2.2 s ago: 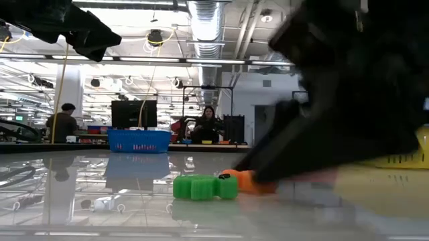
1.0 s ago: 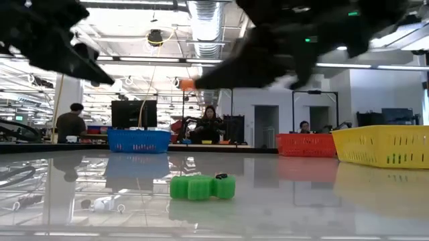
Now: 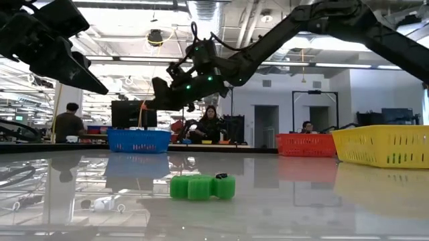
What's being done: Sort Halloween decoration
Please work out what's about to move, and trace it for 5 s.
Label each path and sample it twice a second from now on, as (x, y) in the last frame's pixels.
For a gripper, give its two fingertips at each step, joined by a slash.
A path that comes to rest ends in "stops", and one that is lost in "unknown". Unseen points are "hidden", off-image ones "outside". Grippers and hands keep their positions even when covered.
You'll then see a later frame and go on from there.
robot's left gripper: (108, 90)/(101, 88) (107, 90)/(100, 86) (106, 89)/(97, 85) (108, 88)/(100, 84) (113, 77)/(105, 71) stops
robot's right gripper: (149, 107)/(151, 108) (149, 93)/(160, 100) (262, 20)/(253, 56) outside outside outside outside outside outside outside outside

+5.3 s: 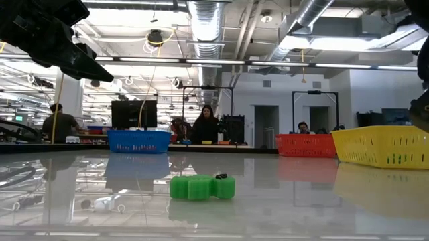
orange Halloween decoration: hidden hidden hidden hidden hidden hidden hidden hidden (79, 109) (137, 109) hidden
robot's left gripper: (113, 77)/(104, 72) (113, 77)/(104, 72) (113, 79)/(103, 74) (112, 79)/(104, 74) (62, 89)/(32, 73) outside outside outside (121, 90)/(120, 91) (146, 107)/(146, 107) (136, 110)/(141, 110)
robot's right gripper: outside outside (405, 77)/(404, 79) (383, 117)/(383, 116) (301, 69)/(304, 76) (255, 74)/(254, 77) (247, 87)/(249, 89) (246, 88)/(248, 90) (247, 89)/(249, 90) (249, 87)/(250, 89) (252, 91)/(253, 92)

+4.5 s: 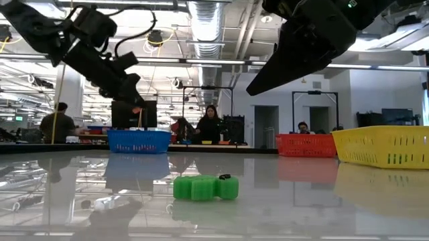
green Halloween decoration: (206, 187) (206, 187) (206, 187) (209, 187) (214, 186) (267, 112) (333, 90) (372, 106) hidden hidden hidden
robot's left gripper: (146, 107)/(147, 107) (136, 110)/(141, 110) (148, 92)/(149, 83) (137, 67)/(133, 63) (129, 62)/(125, 58) (129, 65)/(125, 62) (129, 71)/(125, 68) (129, 72)/(126, 70) (126, 45)/(122, 42) (118, 42)/(115, 39) (114, 47)/(111, 44)
robot's right gripper: (248, 87)/(250, 89) (252, 91)/(253, 92) (238, 78)/(232, 90) (212, 121)/(204, 135) (193, 214)/(198, 201) (229, 125)/(226, 125) (330, 82)/(328, 83) (360, 112)/(358, 111) (306, 51)/(302, 59) (313, 62)/(310, 71) (325, 86)/(325, 87)

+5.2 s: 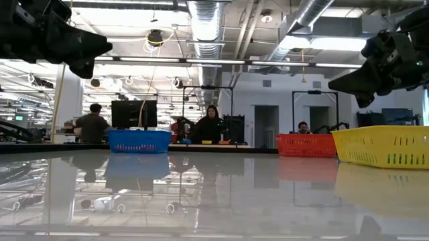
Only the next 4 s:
robot's left gripper: (111, 47)/(108, 43) (107, 72)/(103, 68) (103, 87)/(99, 84) stops

